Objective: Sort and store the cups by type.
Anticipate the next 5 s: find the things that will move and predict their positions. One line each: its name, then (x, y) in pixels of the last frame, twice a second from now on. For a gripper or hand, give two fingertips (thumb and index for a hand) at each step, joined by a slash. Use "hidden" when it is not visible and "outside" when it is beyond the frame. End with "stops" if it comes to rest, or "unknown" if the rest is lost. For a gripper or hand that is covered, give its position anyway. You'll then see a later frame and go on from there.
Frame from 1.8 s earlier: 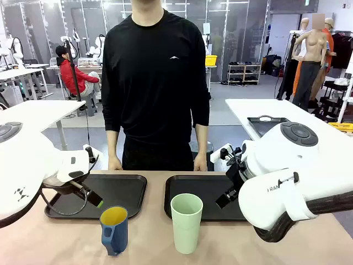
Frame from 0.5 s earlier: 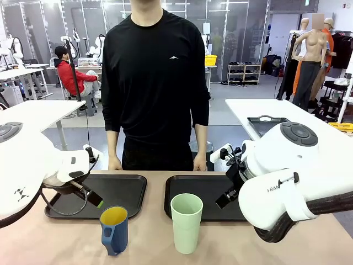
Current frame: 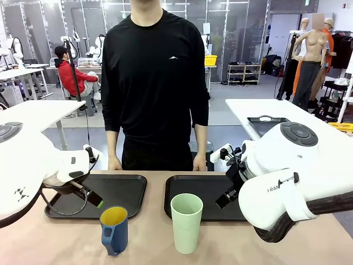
hand on the left: (121, 171)/(116, 176) (121, 171)/(116, 176) (121, 171)/(117, 176) (122, 171)/(117, 176) (123, 171)/(118, 176) (123, 171)/(118, 176) (123, 171)/(118, 176) (123, 171)/(118, 176) (122, 170)/(117, 175) (121, 169)/(116, 173) (112, 169)/(107, 173)
hand on the right: (194, 171)/(199, 175) (193, 171)/(198, 175) (194, 171)/(198, 175) (194, 171)/(199, 175) (194, 171)/(199, 175) (193, 171)/(198, 175) (193, 171)/(198, 175) (188, 152)/(195, 156) (174, 114)/(184, 126) (170, 153)/(183, 174) (167, 152)/(182, 173)
robot's left gripper: (100, 205)/(82, 192) (100, 205)/(82, 192) (103, 190)/(84, 178) (109, 161)/(88, 150) (111, 161)/(90, 148) (85, 158)/(63, 148) (72, 177)/(50, 170) (72, 178)/(50, 173) stops
robot's right gripper: (238, 191)/(220, 204) (238, 191)/(220, 204) (234, 172)/(214, 185) (239, 147)/(214, 161) (240, 145)/(216, 161) (265, 144)/(240, 156) (280, 164)/(256, 171) (280, 170)/(255, 175) stops

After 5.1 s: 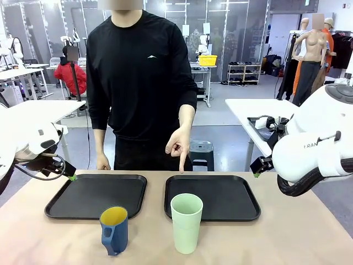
hand on the left: (110, 169)/(105, 173) (114, 171)/(109, 175) (118, 171)/(113, 175) (122, 171)/(117, 176) (123, 171)/(118, 176) stops
robot's right gripper: (280, 169)/(255, 174) (280, 169)/(255, 174) (281, 177)/(262, 190) (289, 169)/(288, 193) (271, 162)/(276, 187) (271, 164)/(277, 189) (257, 179)/(266, 203) (235, 197)/(246, 222) (216, 207)/(226, 231) (208, 209)/(216, 234) (204, 201)/(211, 227)

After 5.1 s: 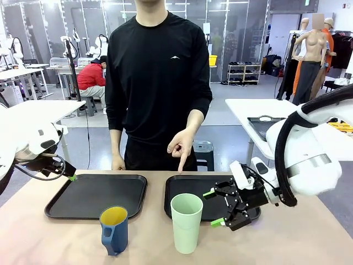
hand on the right: (168, 152)/(180, 173) (168, 152)/(180, 173) (168, 152)/(180, 173) (167, 152)/(179, 173) (166, 153)/(177, 173) (166, 153)/(177, 174) (166, 153)/(177, 174) (166, 153)/(177, 174) (166, 153)/(177, 174) (168, 153)/(178, 171) (178, 157)/(182, 160)
robot's right gripper: (204, 199)/(211, 224) (205, 206)/(211, 230) (205, 206)/(211, 230) (197, 204)/(204, 228) (191, 205)/(198, 228) (185, 207)/(193, 230) (180, 211)/(190, 234) (177, 213)/(188, 236) (174, 214)/(184, 236) (172, 220)/(179, 234) (173, 215)/(183, 235)

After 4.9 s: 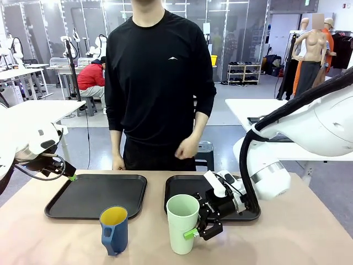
light green cup: (183, 224) (183, 211) (183, 201) (183, 201) (183, 201) (183, 201) (183, 201) (185, 197) (199, 179) (217, 162) (217, 162)
hand on the left: (125, 169)/(120, 174) (126, 170)/(121, 175) (127, 170)/(122, 176) (126, 170)/(121, 176) (126, 170)/(121, 175) (122, 170)/(117, 175) (118, 169)/(113, 174) (115, 169)/(110, 174) (119, 169)/(114, 174) (124, 169)/(120, 174) (125, 169)/(121, 174)
hand on the right: (176, 156)/(180, 158) (185, 164)/(190, 167) (192, 171)/(197, 174) (192, 171)/(196, 174) (190, 168)/(196, 173) (183, 156)/(192, 168) (176, 144)/(188, 162) (172, 140)/(185, 160) (173, 140)/(185, 160) stops
robot's right gripper: (173, 216)/(183, 236) (172, 199)/(181, 219) (174, 193)/(182, 213) (174, 193)/(182, 213) (174, 193)/(182, 213) (174, 193)/(182, 213) (174, 193)/(182, 213) (176, 191)/(183, 211) (195, 170)/(199, 185) (212, 155)/(214, 167) (211, 157)/(213, 169)

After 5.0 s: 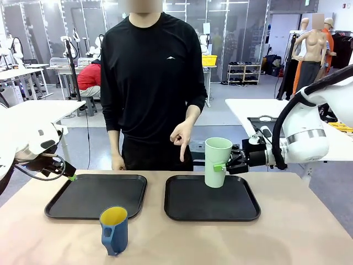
light green cup: (217, 162) (212, 172) (209, 177) (209, 177) (210, 178) stops
hand on the right: (171, 141)/(182, 161) (170, 141)/(181, 161) (170, 142)/(181, 162) (176, 156)/(183, 162) (191, 168)/(196, 171) stops
robot's right gripper: (211, 157)/(213, 169) (208, 167)/(207, 178) (206, 172)/(205, 182) (206, 171)/(205, 183) (209, 172)/(208, 184) (216, 173)/(215, 185) (227, 176)/(226, 188) (248, 178)/(248, 190) (243, 179)/(243, 190) stops

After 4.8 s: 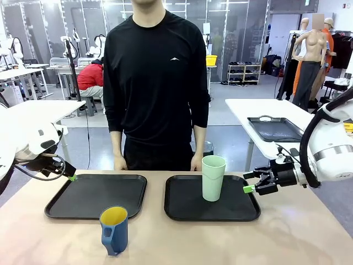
hand on the left: (127, 169)/(122, 174) (129, 163)/(120, 176) (131, 157)/(118, 177) (129, 154)/(116, 178) (128, 157)/(115, 181) (131, 159)/(116, 184) (132, 159)/(117, 184) (132, 158)/(116, 182) (132, 158)/(116, 181) stops
hand on the right: (191, 171)/(196, 174) (191, 169)/(196, 171) (191, 167)/(195, 168) (192, 164)/(196, 164) (191, 164)/(195, 165) (196, 169)/(200, 171) stops
robot's left gripper: (73, 178)/(50, 174) (73, 178)/(50, 174) (73, 178)/(50, 174) (73, 178)/(50, 174) (73, 178)/(50, 174) (73, 178)/(50, 174) (54, 193)/(40, 178) (38, 197)/(42, 174) (26, 216)/(38, 193) (26, 216)/(38, 193) (21, 216)/(36, 192)
robot's right gripper: (243, 178)/(244, 190) (243, 178)/(244, 190) (262, 179)/(266, 198) (283, 184)/(288, 207) (287, 184)/(292, 207) stops

